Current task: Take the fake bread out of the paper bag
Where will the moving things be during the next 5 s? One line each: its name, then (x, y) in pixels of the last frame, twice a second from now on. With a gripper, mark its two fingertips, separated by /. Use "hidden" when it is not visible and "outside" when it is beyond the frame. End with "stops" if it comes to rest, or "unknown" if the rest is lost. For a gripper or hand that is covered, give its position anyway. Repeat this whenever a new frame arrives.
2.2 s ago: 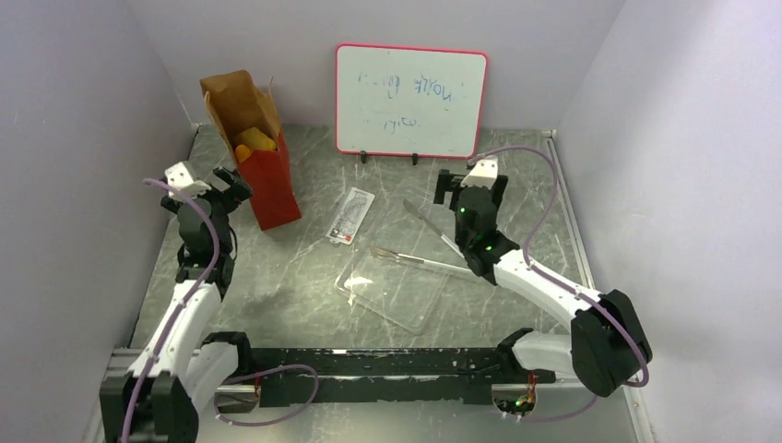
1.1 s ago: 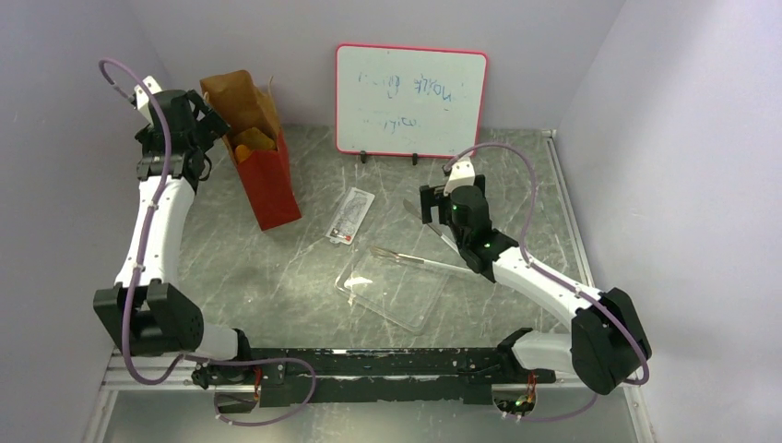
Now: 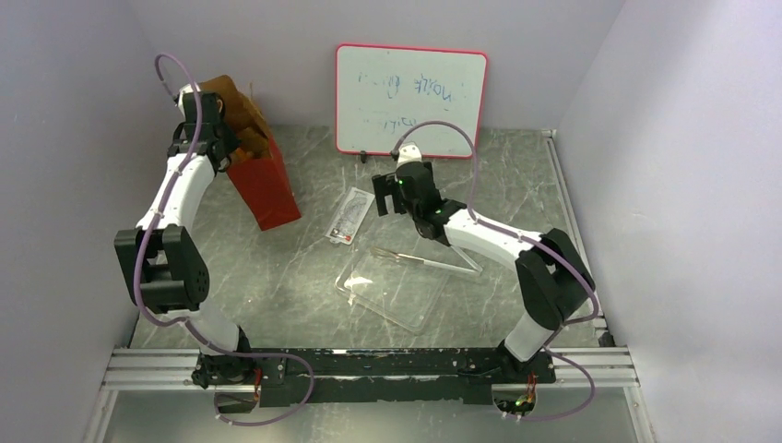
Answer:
red paper bag: (250, 152) (258, 149) (265, 145) (271, 142) (259, 141) (272, 136) (272, 136) (263, 140) (235, 180) (249, 170) (266, 156)
orange baguette loaf: (243, 158) hidden hidden (264, 147) (246, 145) (260, 141) (263, 142) (256, 148) hidden hidden (257, 185)
yellow bread wedge: (253, 142) (260, 139) (268, 137) (279, 133) (265, 132) (285, 128) (286, 129) (270, 135) hidden hidden (304, 153)
tan bread roll: hidden hidden hidden (266, 130) (251, 132) (272, 136) (271, 136) (254, 132) hidden hidden (279, 157)
robot's left gripper: (228, 142)/(230, 141) (229, 138)/(231, 137) (239, 127)/(241, 126) (231, 119)/(233, 118) (233, 119)/(235, 118) (250, 100)/(251, 99) (221, 119)/(231, 101) (197, 116)/(214, 94) (187, 121)/(205, 102) (206, 94)/(209, 91) (222, 80)/(223, 78)
robot's right gripper: (380, 197)/(413, 188) (385, 185)/(418, 179) (437, 149)/(467, 156) (460, 139)/(485, 149) (477, 138)/(502, 149) (487, 142)/(510, 154) (485, 142)/(508, 154) (484, 147)/(508, 159) (485, 142)/(508, 154) (482, 143)/(507, 155) (477, 129)/(504, 139)

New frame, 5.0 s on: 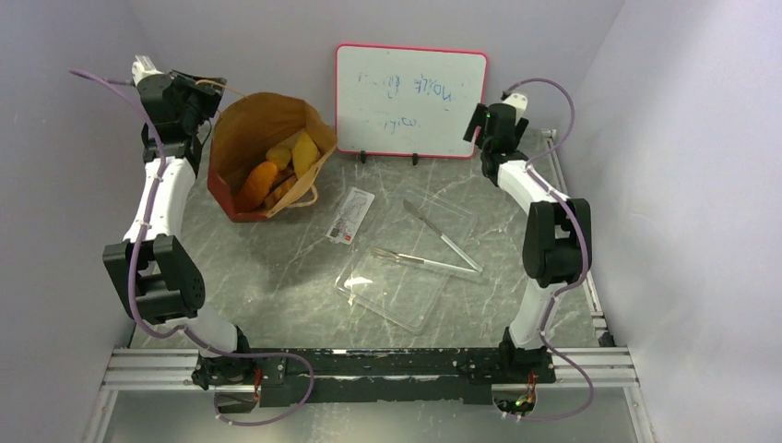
red paper bag: (268, 155) (264, 158) (265, 160) (279, 178) (293, 195) (295, 199) (292, 198) stops
orange baguette loaf: (257, 185) (251, 175) (249, 176) (259, 191) (270, 208) (271, 211) (269, 211) stops
yellow bread wedge: (304, 153) (293, 158) (296, 158) (302, 166) stops
tan bread roll: (279, 157) (274, 165) (275, 166) (280, 174) stops
metal tongs: (431, 247) (431, 247) (431, 247) (431, 247) (431, 247) (431, 247) (431, 247) (431, 249) (429, 255) (417, 264) (401, 260)
robot's left gripper: (224, 83)/(225, 80) (234, 95)/(235, 93) (237, 105)/(237, 104) (275, 139)/(277, 138) (277, 144)/(279, 143) (274, 140)/(276, 139) (266, 140)/(268, 138) (261, 140)/(263, 139) (262, 141)/(263, 140) (261, 145)/(263, 144) (253, 146)/(254, 145)
robot's right gripper: (473, 128)/(501, 138) (361, 165)/(392, 162) (328, 184)/(359, 179) (317, 188)/(351, 181) (357, 216)/(393, 204) (392, 250)/(423, 232) (394, 265)/(421, 246) (397, 261)/(414, 250) (395, 260)/(401, 257) (374, 258)/(377, 257) (359, 238)/(362, 238)

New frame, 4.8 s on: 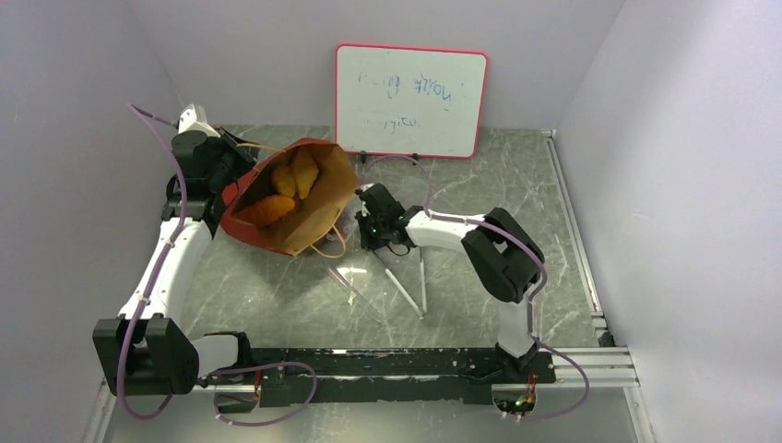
metal tongs: (403, 264) (397, 250) stops
robot's right gripper: (362, 246)/(364, 245) (360, 231)/(364, 230) (345, 247)/(375, 230) (347, 223)/(380, 211) (373, 251)/(408, 240) (385, 267)/(420, 257) (386, 274)/(421, 264) (386, 273)/(420, 264) (386, 266)/(419, 259) (389, 266)/(414, 260) (392, 260)/(413, 256)

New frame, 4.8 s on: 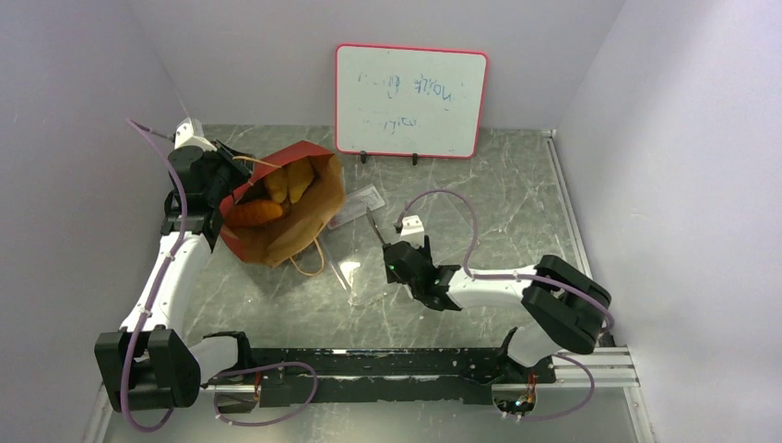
orange baguette loaf: (253, 213) (253, 213) (252, 213) (252, 213) (252, 215) (252, 215) (253, 218) (257, 226) (258, 234) stops
tan bread roll: (276, 185) (276, 185) (276, 187) (276, 189) (277, 190) (277, 191) (278, 193) (280, 198) stops
metal tongs: (398, 248) (398, 247) (372, 258) (342, 263) (317, 247) (306, 240) (303, 249) (297, 271) stops
robot's left gripper: (250, 157)/(252, 156) (252, 159)/(254, 158) (256, 164)/(258, 163) (257, 163)/(259, 162) (256, 162)/(258, 161) (257, 163)/(259, 162) (257, 162)/(259, 161) (258, 163)/(260, 162) (261, 171)/(263, 170) stops
robot's right gripper: (391, 262)/(412, 258) (393, 261)/(412, 257) (376, 278)/(394, 269) (351, 297)/(369, 284) (316, 268)/(337, 255) (310, 258)/(322, 250) (304, 261)/(326, 246) (303, 255)/(327, 239) (298, 288)/(324, 265) (294, 296)/(321, 272) (306, 285)/(314, 278)

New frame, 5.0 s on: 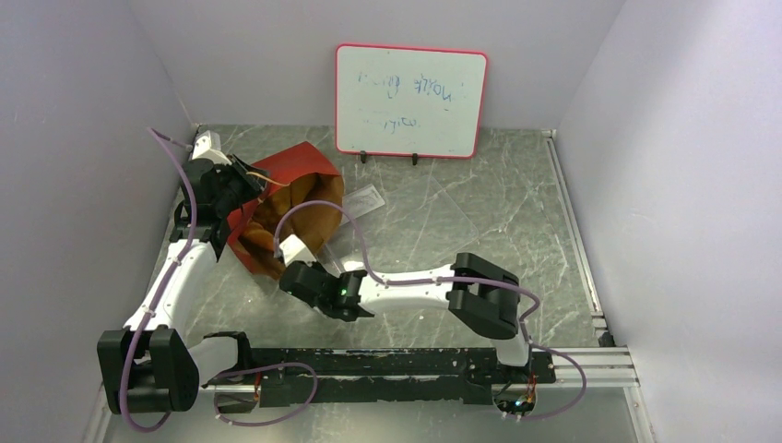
robot's right gripper: (308, 283)/(311, 280) (296, 293)/(319, 271) (293, 297)/(318, 272) (295, 294)/(319, 270) (298, 290)/(314, 274) (303, 289)/(315, 276) stops

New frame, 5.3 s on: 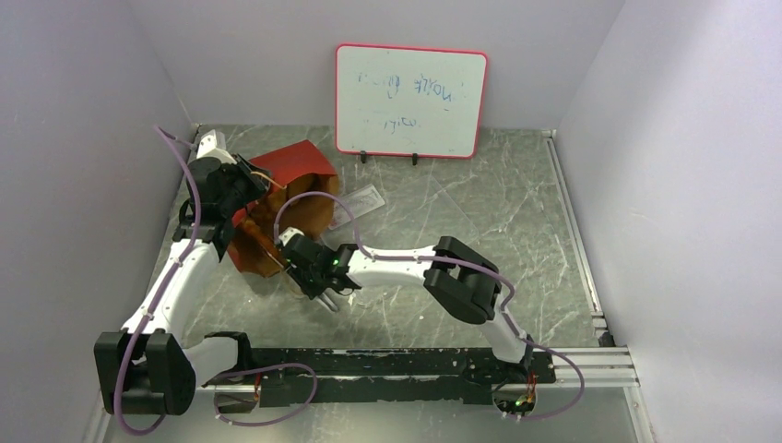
orange baguette loaf: (255, 231) (253, 231) (254, 233) (260, 235) (271, 241) (287, 243) (307, 225) (334, 214) (363, 206) (386, 210) (407, 213)
metal tongs: (297, 268) (291, 266) (290, 265) (298, 270) (316, 274) (336, 273) (353, 261) (378, 253) (404, 254) (421, 259) (436, 263)
robot's left gripper: (269, 173)/(271, 172) (272, 175)/(274, 174) (274, 176)/(275, 175) (270, 176)/(272, 175) (266, 177)/(267, 176) (266, 179)/(268, 178) (263, 178)/(265, 177) (254, 174)/(255, 174) (251, 174)/(253, 173) stops
robot's right gripper: (306, 290)/(312, 284) (297, 290)/(307, 280) (297, 284)/(300, 282) (308, 288)/(313, 284) (324, 290)/(331, 285) (345, 285)/(352, 280) (363, 275)/(371, 271) (387, 273)/(395, 269) (412, 270)/(420, 267) (429, 277)/(437, 275) (441, 279)/(449, 278)

